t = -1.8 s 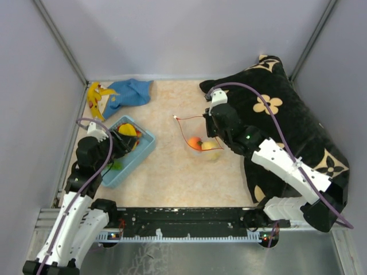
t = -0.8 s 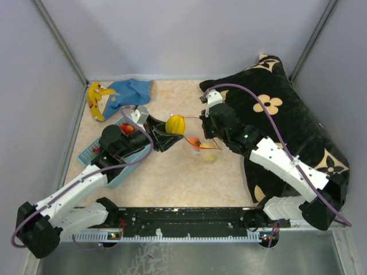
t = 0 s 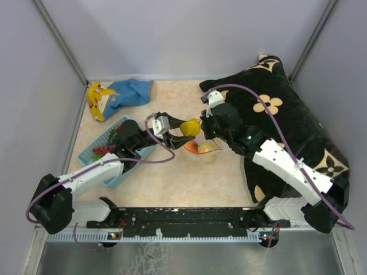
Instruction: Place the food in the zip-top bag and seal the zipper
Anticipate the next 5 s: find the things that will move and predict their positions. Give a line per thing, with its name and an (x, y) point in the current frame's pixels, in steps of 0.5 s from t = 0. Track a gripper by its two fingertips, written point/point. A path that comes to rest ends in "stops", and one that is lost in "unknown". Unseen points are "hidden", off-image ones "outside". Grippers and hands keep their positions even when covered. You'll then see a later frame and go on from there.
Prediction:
yellow star fruit: (190, 128) (190, 138) (192, 148) (194, 149) stops
orange-red peach: (192, 146) (194, 144) (197, 140) stops
red lychee bunch with green leaves: (122, 136) (122, 136) (122, 136) (125, 136) (126, 138) (127, 140) stops
purple grape bunch: (103, 152) (103, 152) (103, 152) hidden hidden (112, 152) (112, 153) (112, 154) (112, 154) (113, 157) (114, 159)
robot's left gripper: (191, 124)/(195, 136) (189, 124)/(194, 136) (184, 120)/(192, 136) (167, 118)/(179, 128) (144, 131)/(161, 132) (121, 133)/(137, 128) (111, 127)/(126, 120) (118, 138)/(133, 132) (113, 137)/(129, 130) (108, 143)/(121, 134) (115, 149)/(125, 138)

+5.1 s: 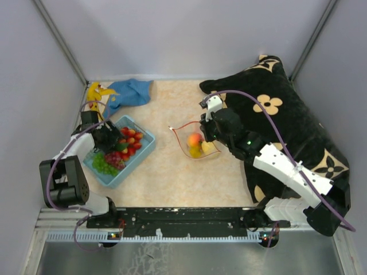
red lychee bunch with green leaves: (128, 143) (129, 143) (130, 143) (130, 143) (131, 144) (127, 144) (121, 136) (130, 131) (148, 134) (165, 135) (180, 139)
robot's left gripper: (116, 148)/(126, 138) (111, 144)/(121, 132) (110, 147)/(115, 136) (115, 152)/(119, 141) (118, 150)/(119, 145) (114, 140)/(114, 140) (107, 129)/(107, 129) (116, 118)/(116, 118) (136, 116)/(136, 116) (156, 117)/(156, 117) (173, 122)/(173, 122)
robot's right gripper: (201, 127)/(201, 127) (201, 127)/(201, 127) (201, 127)/(201, 126) (201, 127)/(201, 126) (201, 127)/(201, 127) (201, 127)/(201, 127) (202, 126)/(202, 126) (202, 123)/(202, 122) (199, 122)/(199, 122) (195, 124)/(195, 124) (193, 125)/(194, 125)

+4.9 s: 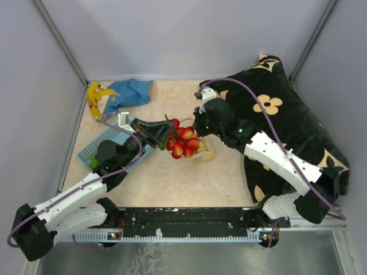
orange-red peach: (193, 139) hidden hidden hidden hidden hidden hidden (189, 135) (190, 135) (190, 136) (186, 134)
red lychee bunch with green leaves: (180, 139) (181, 138) (184, 140) (189, 142) (189, 143) (187, 143) (187, 145) (187, 148) (188, 147) (188, 147) (189, 143)
robot's left gripper: (173, 121)/(173, 121) (172, 122)/(172, 122) (175, 123)/(175, 123) (184, 126)/(184, 126) (185, 128)/(185, 128) (187, 133)/(187, 133) (192, 135)/(192, 135) (192, 139)/(196, 149) (181, 131)/(194, 148) (164, 145)/(176, 149) (174, 152)/(174, 152)

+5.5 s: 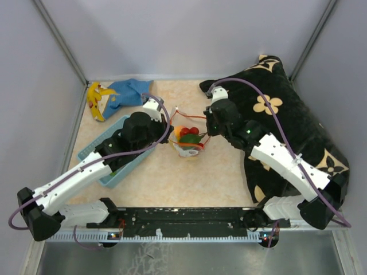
yellow star fruit: (177, 140) (178, 140) (179, 140) (180, 138) (181, 136) (184, 135) (190, 135) (192, 134) stops
clear zip-top bag with red zipper: (189, 135) (191, 136) (193, 136) (193, 135) (193, 134) (194, 134) (196, 135) (197, 135) (199, 136) stops
orange-red peach: (180, 132) (183, 132) (185, 132) (185, 131) (185, 130) (191, 130) (200, 130) (202, 129) stops
red lychee bunch with green leaves: (191, 139) (192, 141) (192, 142) (191, 141) (190, 140) (193, 140) (197, 142) (198, 142) stops
robot's left gripper: (173, 128)/(173, 128) (178, 129)/(178, 129) (180, 128)/(180, 128) (179, 126)/(179, 126) (183, 121)/(183, 121) (184, 120)/(184, 120) (178, 119)/(182, 120) (139, 120)/(150, 119) (106, 148)/(120, 140) (101, 154)/(111, 142) (106, 160)/(116, 148)
robot's right gripper: (208, 123)/(208, 123) (206, 124)/(211, 122) (197, 118)/(200, 116) (205, 110)/(205, 110) (202, 115)/(206, 113) (195, 116)/(198, 113) (203, 113)/(203, 113) stops

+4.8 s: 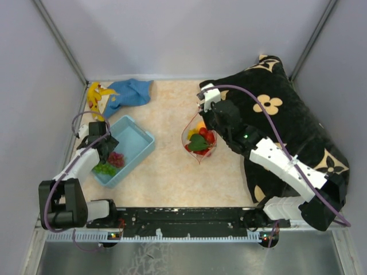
clear zip-top bag with red zipper: (200, 137) (201, 137) (201, 137) (201, 138) (200, 138) (197, 139) (195, 139) (194, 140) (194, 140) (193, 139) (191, 137)
purple grape bunch: (115, 159) (117, 158) (121, 154) (121, 139) (131, 127) (152, 124) (175, 127) (188, 131) (189, 134) (188, 133) (187, 129)
robot's left gripper: (103, 157)/(113, 145) (110, 154)/(115, 148) (115, 149)/(115, 149) (117, 132)/(117, 132) (125, 120)/(125, 120) (153, 121)/(153, 121) (175, 126)/(175, 126) (189, 129)/(189, 129) (190, 130)/(190, 130) (188, 131)/(188, 131) (190, 124)/(190, 124)
robot's right gripper: (204, 112)/(205, 112) (204, 112)/(204, 112) (204, 113)/(205, 112) (205, 114)/(206, 113) (204, 115)/(204, 115) (200, 114)/(200, 114) (194, 117)/(194, 117) (192, 118)/(192, 118) (192, 118)/(193, 118) (191, 119)/(191, 119) (189, 118)/(190, 118)

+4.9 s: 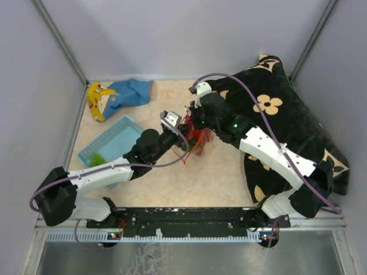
pale yellow fruit: hidden hidden hidden hidden hidden hidden (181, 165) (186, 161) (190, 158) (193, 156) (196, 155)
red lychee bunch with green leaves: (194, 142) (191, 139) (191, 139) (191, 141) (191, 142) (191, 142) (186, 151) (189, 146) (191, 143) (193, 141) (195, 139)
purple grape bunch: (188, 130) (187, 127) (187, 130) (186, 134) (186, 135) (186, 135) (187, 134) (192, 129) (195, 125) (196, 124) (197, 123)
robot's left gripper: (191, 126)/(191, 126) (190, 120)/(191, 120) (185, 119)/(194, 122) (179, 124)/(190, 128) (169, 143)/(178, 145) (181, 154)/(181, 154) (183, 136)/(183, 136) (185, 139)/(185, 139) (176, 140)/(176, 140) (164, 135)/(176, 137) (129, 133)/(146, 127)
robot's right gripper: (190, 118)/(190, 118) (188, 116)/(188, 116) (189, 116)/(190, 116) (191, 115)/(192, 115) (192, 114)/(192, 114) (193, 115)/(193, 115) (205, 117)/(206, 117) (203, 120)/(204, 120) (204, 114)/(204, 114) (202, 112)/(202, 112) (202, 111)/(202, 111)

